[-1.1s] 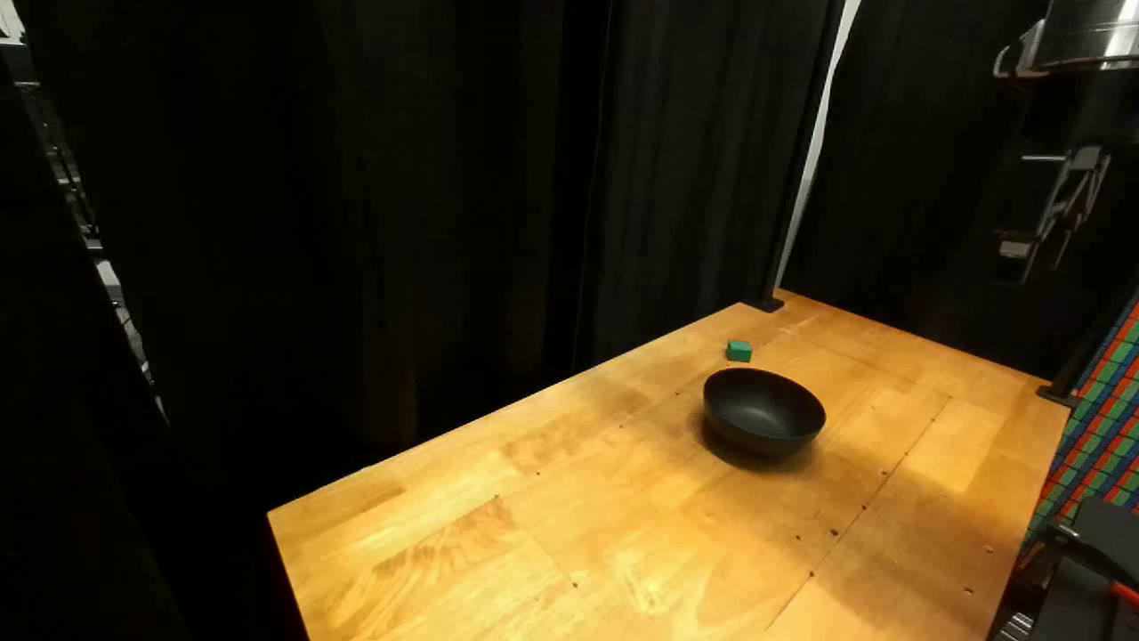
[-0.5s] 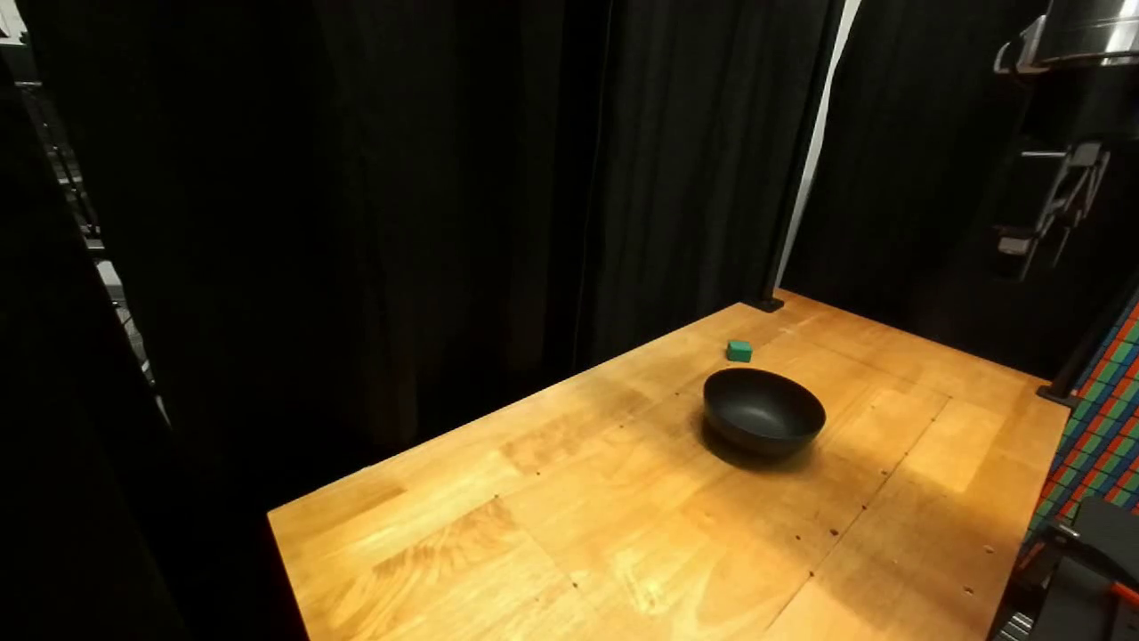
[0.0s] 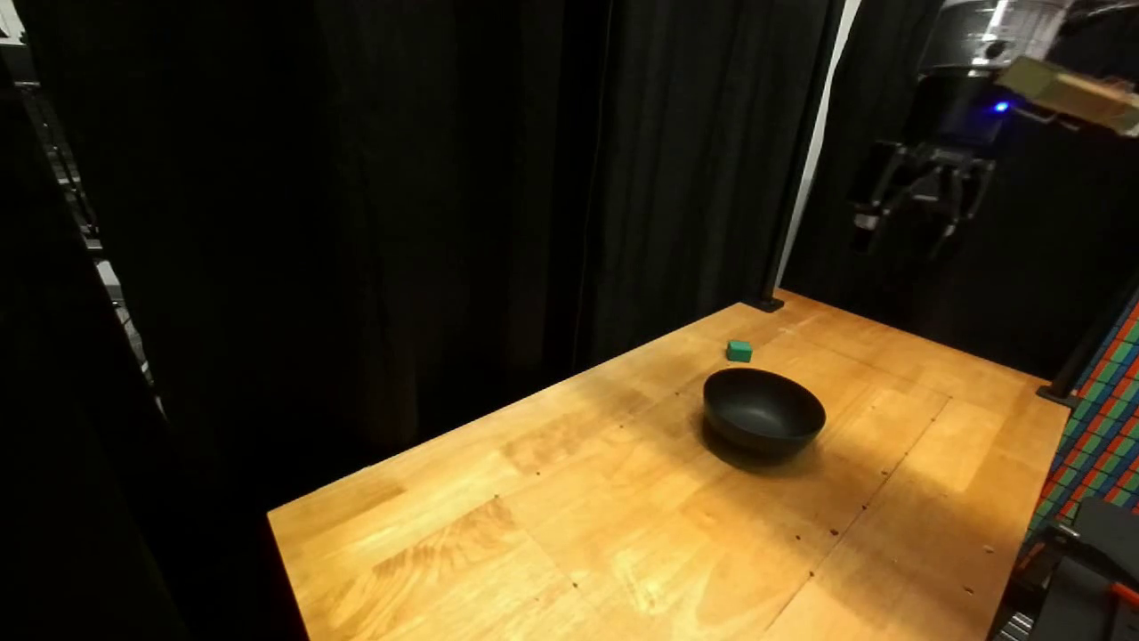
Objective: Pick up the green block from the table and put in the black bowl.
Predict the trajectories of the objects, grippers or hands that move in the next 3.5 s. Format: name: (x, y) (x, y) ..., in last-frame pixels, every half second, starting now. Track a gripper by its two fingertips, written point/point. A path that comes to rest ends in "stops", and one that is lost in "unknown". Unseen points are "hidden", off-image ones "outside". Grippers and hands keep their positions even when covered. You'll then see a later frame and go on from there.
green block: (739, 351) (739, 351) (739, 351) (738, 351) (737, 351) (741, 350) (765, 348) (783, 345)
gripper: (918, 256)/(860, 253) (782, 269)/(723, 256) (759, 305)/(709, 292) (772, 332)/(725, 322) (765, 354)/(723, 345) (753, 357)/(730, 352) (774, 336)/(749, 331) (813, 371)/(773, 364)

